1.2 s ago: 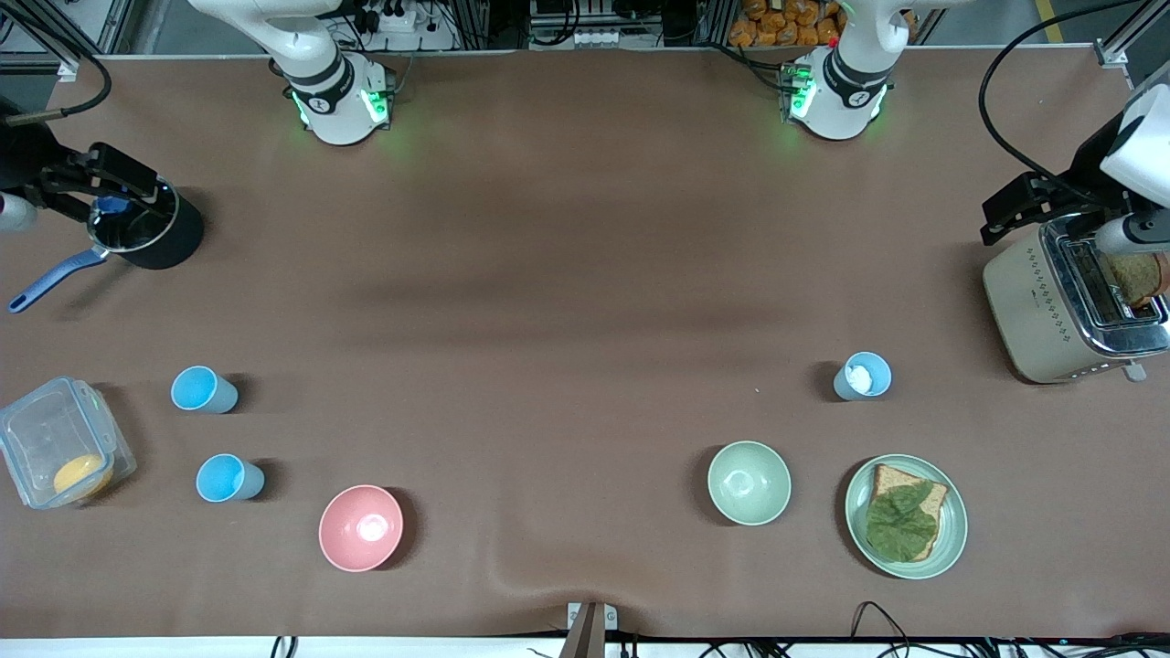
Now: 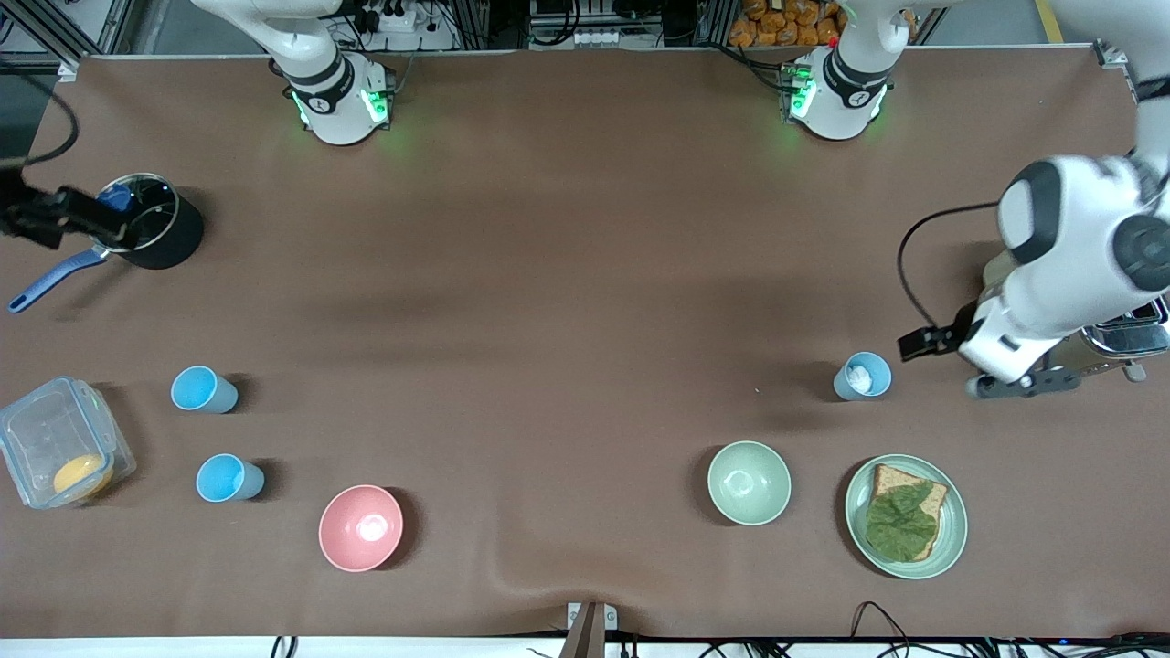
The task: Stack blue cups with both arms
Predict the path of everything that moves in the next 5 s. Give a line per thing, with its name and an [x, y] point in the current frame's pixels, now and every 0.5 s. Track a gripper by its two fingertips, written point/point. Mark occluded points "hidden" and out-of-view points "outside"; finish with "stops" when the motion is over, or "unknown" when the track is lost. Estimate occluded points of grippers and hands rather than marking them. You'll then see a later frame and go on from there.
pale blue cup with white contents: [863, 377] [862, 377] [856, 376] [764, 356] [639, 327] [577, 305] stops
bright blue cup: [205, 389] [205, 389] [205, 389] [205, 389] [205, 389] [205, 389] [220, 382] [237, 375] [298, 360] [454, 326] [567, 280]
robot's left gripper: [906, 356]/[962, 350] [868, 382]/[915, 377] [871, 377]/[887, 375] [801, 374]/[803, 373] [623, 304]/[624, 304] [583, 305]/[592, 304] [590, 323]/[636, 313] [765, 332]/[824, 313] [945, 334]/[1012, 321] [988, 294]/[1062, 286] [986, 280]/[1063, 273]
robot's right gripper: [65, 242]/[135, 243] [51, 304]/[119, 310] [81, 374]/[143, 380] [145, 385]/[197, 390] [155, 365]/[204, 369] [135, 384]/[185, 387] [166, 387]/[209, 389] [207, 384]/[214, 384] [262, 359]/[263, 359] [449, 328]/[451, 328] [548, 276]/[550, 276]

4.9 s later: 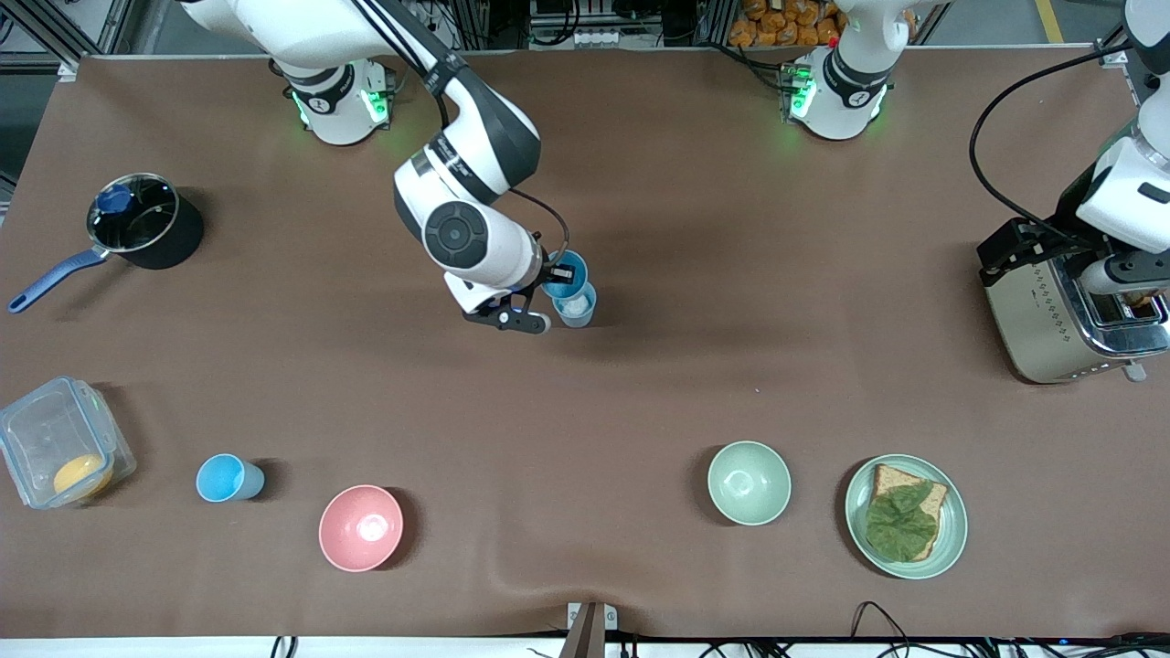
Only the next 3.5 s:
robot's left gripper: [987, 281]/[1063, 273] [979, 279]/[1056, 273] [977, 262]/[1054, 256] [974, 239]/[1051, 234] [970, 237]/[1047, 233] [968, 237]/[1045, 232] [969, 236]/[1046, 232] [964, 227]/[1041, 222]
robot's right gripper: [547, 275]/[549, 276] [550, 288]/[553, 289] [474, 291]/[516, 304] [280, 316]/[336, 319] [175, 278]/[244, 278] [106, 266]/[175, 262] [104, 245]/[176, 243] [111, 239]/[182, 236]

